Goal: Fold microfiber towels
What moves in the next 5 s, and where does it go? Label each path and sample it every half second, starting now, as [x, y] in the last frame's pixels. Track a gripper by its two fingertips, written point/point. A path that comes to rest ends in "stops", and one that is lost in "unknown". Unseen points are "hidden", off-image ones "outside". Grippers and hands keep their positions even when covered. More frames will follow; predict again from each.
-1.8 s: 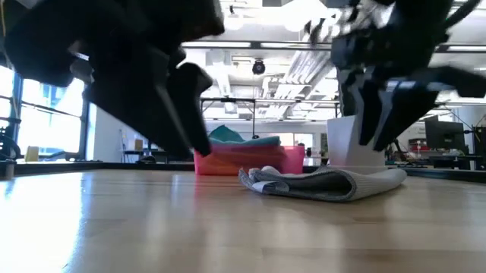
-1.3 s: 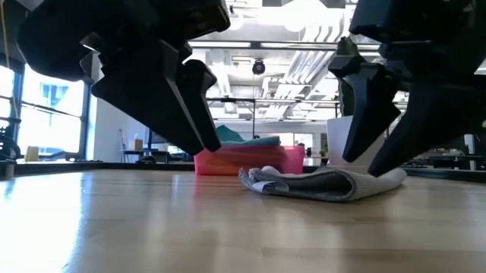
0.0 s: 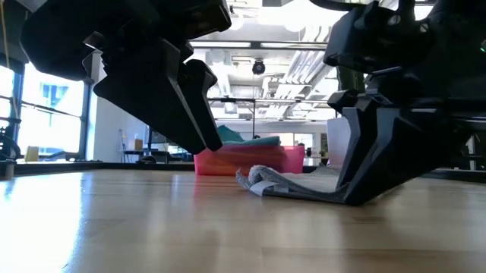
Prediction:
gray microfiber towel: [320, 184] [330, 171] [328, 158] [359, 170] [358, 174] stops
robot's left gripper: [217, 144]/[201, 146] [214, 138]/[194, 130] [287, 8]/outside outside outside [308, 2]/outside [358, 54]/[378, 27] [378, 30]/outside [375, 35]/[401, 1] [378, 31]/outside [375, 33]/outside
robot's right gripper: [348, 210]/[341, 204] [365, 168]/[364, 168] [333, 116]/[333, 116] [372, 137]/[372, 137] [392, 148]/[391, 144] [425, 125]/[418, 119] [425, 66]/[419, 66] [425, 54]/[414, 67] [440, 38]/[418, 59] [434, 54]/[413, 71] [417, 64]/[403, 81]

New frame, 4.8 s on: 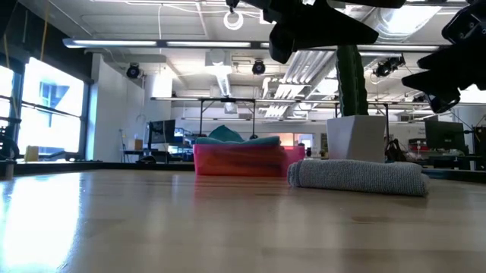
gray microfiber towel: [357, 177] [357, 177] [357, 177] [357, 177] [355, 177] [352, 176] [330, 164] [304, 150] [277, 134] [259, 127] [252, 129]
robot's left gripper: [377, 32]/outside [397, 64]/[427, 40] [416, 121]/[446, 128] [409, 142]/[448, 157] [394, 175]/[426, 191] [372, 185]/[387, 194] [384, 178]/[385, 179] [331, 100]/[332, 100] [284, 115]/[285, 116] [244, 121]/[244, 121] [245, 112]/[245, 112]
robot's right gripper: [417, 65]/[403, 80] [418, 70]/[404, 85] [418, 71]/[404, 86] [419, 73]/[404, 87] [419, 73]/[404, 88] [419, 73]/[404, 88] [419, 73]/[404, 88] [420, 80]/[405, 93] [420, 81]/[406, 94] stops

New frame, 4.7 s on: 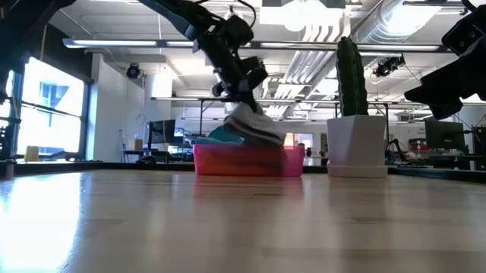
gray microfiber towel: [254, 127] [251, 131] [247, 134] [244, 136] stops
robot's left gripper: [250, 112]/[250, 112] [234, 119]/[234, 119] [226, 129]/[232, 129] [227, 88]/[234, 82] [200, 44]/[206, 33] [179, 53]/[185, 39] [168, 65]/[170, 50] [151, 83]/[152, 68] [147, 85]/[149, 72] [148, 81]/[146, 69] [148, 81]/[146, 68]

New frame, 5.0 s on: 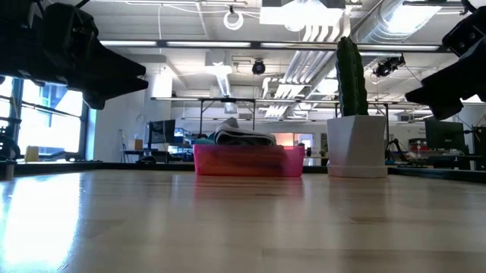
robot's left gripper: [148, 81]/[146, 68] [148, 75]/[146, 61] [142, 36]/[138, 14] [128, 9]/outside [113, 16]/outside [89, 16]/outside [68, 11]/outside stops
robot's right gripper: [421, 85]/[407, 97] [413, 58]/[401, 75] [383, 57]/[380, 72] [373, 70]/[375, 82] [376, 83]/[382, 92] [388, 91]/[398, 98] [403, 94]/[414, 100] [407, 94]/[419, 100] stops

